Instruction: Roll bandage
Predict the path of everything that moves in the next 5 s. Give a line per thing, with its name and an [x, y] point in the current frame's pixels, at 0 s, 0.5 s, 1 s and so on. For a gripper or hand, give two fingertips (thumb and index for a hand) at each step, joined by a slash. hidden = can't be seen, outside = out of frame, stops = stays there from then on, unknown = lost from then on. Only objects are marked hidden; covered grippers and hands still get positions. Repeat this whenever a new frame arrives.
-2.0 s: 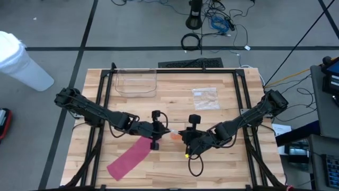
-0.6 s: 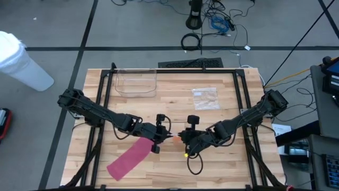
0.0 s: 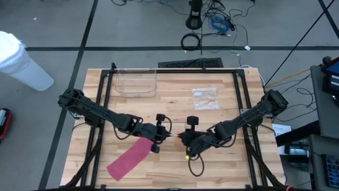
clear bag with orange bandage: [175, 138] [174, 137] [173, 137] [172, 138] [171, 138] [171, 138] [172, 136] [171, 135] [171, 135] [170, 132] [167, 127]
robot's left gripper: [172, 135]/[172, 135] [172, 134]/[172, 134] [172, 134]/[172, 134] [172, 135]/[172, 135] [170, 136]/[170, 136] [169, 131]/[169, 131] [167, 130]/[167, 130] stops
robot's right gripper: [178, 136]/[178, 135] [172, 140]/[172, 133] [170, 134]/[170, 132] [172, 133]/[172, 133] [174, 134]/[174, 134] [179, 136]/[179, 136] [187, 141]/[187, 141] [189, 142]/[189, 142] [189, 143]/[191, 137] [176, 135]/[178, 126] [173, 132]/[173, 131]

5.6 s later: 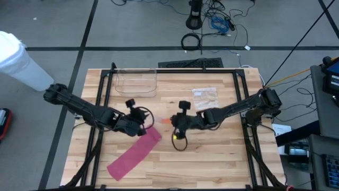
clear bag with orange bandage: [164, 120] [154, 95] [150, 87] [145, 79] [143, 77] [143, 75] [143, 75] [143, 75] [143, 75] [144, 75] [152, 75]
clear plastic container: [136, 83] [136, 83] [136, 83] [136, 83] [136, 83] [136, 83] [136, 83] [136, 83] [136, 83] [137, 83] [144, 83]
operator's hand: outside outside outside [165, 184]/[159, 177] [165, 183]/[158, 176] [163, 182]/[157, 170] [162, 187]/[157, 176] outside outside outside outside
robot's left gripper: [148, 111]/[149, 114] [135, 103]/[137, 105] [127, 95]/[129, 97] [120, 88]/[122, 89] [120, 87]/[122, 88] [121, 88]/[123, 90] [122, 91]/[124, 92] [124, 96]/[125, 98] stops
robot's right gripper: [171, 118]/[171, 118] [160, 92]/[160, 92] [145, 74]/[145, 74] [145, 68]/[145, 68] [147, 73]/[147, 73] [144, 71]/[144, 66] [142, 66]/[144, 59] [154, 90]/[153, 85] [154, 95]/[152, 90] [154, 92]/[154, 89] [159, 93]/[159, 93]

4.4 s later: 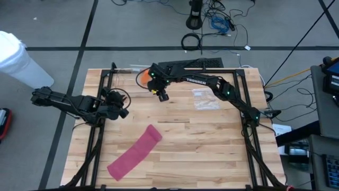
clear bag with orange bandage: [143, 75] [150, 75] [157, 74] [157, 75] [156, 75] [156, 74] [154, 76] [156, 75] stops
clear plastic container: [136, 83] [142, 83] [149, 83] stops
operator's hand: outside outside outside outside outside [188, 187]/[185, 179] [184, 184]/[179, 175] [190, 190]/[192, 185] outside outside outside
robot's left gripper: [125, 95]/[127, 97] [125, 95]/[127, 97] [126, 95]/[127, 97] [126, 95]/[128, 97] [127, 97]/[128, 99] [127, 97]/[128, 99] [127, 96]/[128, 98] [127, 96]/[128, 98] [128, 100]/[129, 102] [130, 106]/[132, 108] [134, 110]/[135, 113]
robot's right gripper: [154, 93]/[153, 89] [158, 92]/[158, 92] [163, 92]/[162, 92] [160, 87]/[160, 87] [167, 78]/[167, 78] [170, 70]/[170, 70] [163, 66]/[163, 66] [175, 71]/[175, 71] [168, 81]/[168, 81] [164, 106]/[164, 106] [157, 131]/[157, 131]

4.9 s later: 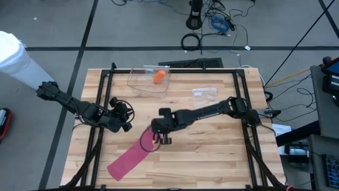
pink bandage: [135, 153] [135, 153] [135, 153] [135, 153] [135, 153] [135, 153] [135, 153] [135, 153] [139, 149] [153, 147] [166, 146]
robot's left gripper: [133, 109]/[134, 112] [137, 114]/[138, 117] [141, 124]/[142, 127] [144, 120]/[145, 123] [144, 118]/[145, 120] [141, 118]/[142, 120] [143, 122]/[143, 124] [147, 125]/[147, 127] [144, 123]/[145, 125] [147, 125]/[148, 128] [154, 133]/[154, 136]
robot's right gripper: [159, 127]/[159, 127] [162, 137]/[162, 137] [166, 142]/[166, 142] [164, 142]/[165, 139] [163, 145]/[164, 140] [163, 143]/[164, 139] [160, 138]/[161, 134] [160, 133]/[160, 130] [163, 126]/[163, 126] [170, 129]/[170, 128] [185, 134]/[185, 134]

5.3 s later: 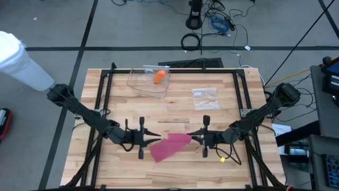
pink bandage: [169, 146] [171, 145] [171, 145] [170, 145] [170, 144] [170, 144] [171, 144] [172, 141] [173, 139] [174, 140] [176, 138]
robot's left gripper: [161, 136]/[161, 139] [165, 135]/[165, 141] [166, 132]/[166, 139] [167, 133]/[167, 140] [169, 131]/[169, 138] [169, 130]/[169, 136] [169, 133]/[169, 133] [169, 130]/[169, 130] [168, 129]/[168, 129] [168, 132]/[168, 132] [168, 144]/[167, 144]
robot's right gripper: [186, 135]/[186, 135] [184, 134]/[184, 133] [184, 133]/[184, 133] [184, 132]/[184, 131] [183, 129]/[183, 129] [183, 129]/[183, 129] [183, 130]/[183, 129] [194, 132]/[195, 127] [187, 139]/[189, 134] [179, 143]/[180, 139] [182, 132]/[182, 132]

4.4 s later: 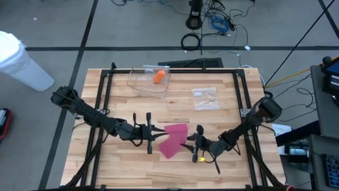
pink bandage: [173, 140] [176, 138] [178, 136] [180, 134] [180, 131] [181, 133] [180, 136] [181, 140] [180, 128] [178, 122] [177, 128]
robot's left gripper: [168, 131]/[168, 132] [168, 140]/[168, 141] [167, 146]/[166, 147] [165, 149]/[165, 149] [170, 140]/[170, 141] [171, 134]/[171, 135] [171, 129]/[171, 129] [170, 132]/[170, 132] [170, 125]/[170, 125] [170, 121]/[170, 121] [171, 133]/[171, 133]
robot's right gripper: [180, 143]/[181, 138] [181, 135]/[181, 135] [187, 122]/[187, 122] [188, 113]/[188, 113] [185, 121]/[185, 121] [185, 140]/[185, 140] [182, 150]/[182, 148] [184, 160]/[183, 151] [183, 150]/[183, 141] [183, 146]/[185, 136] [188, 150]/[189, 140]

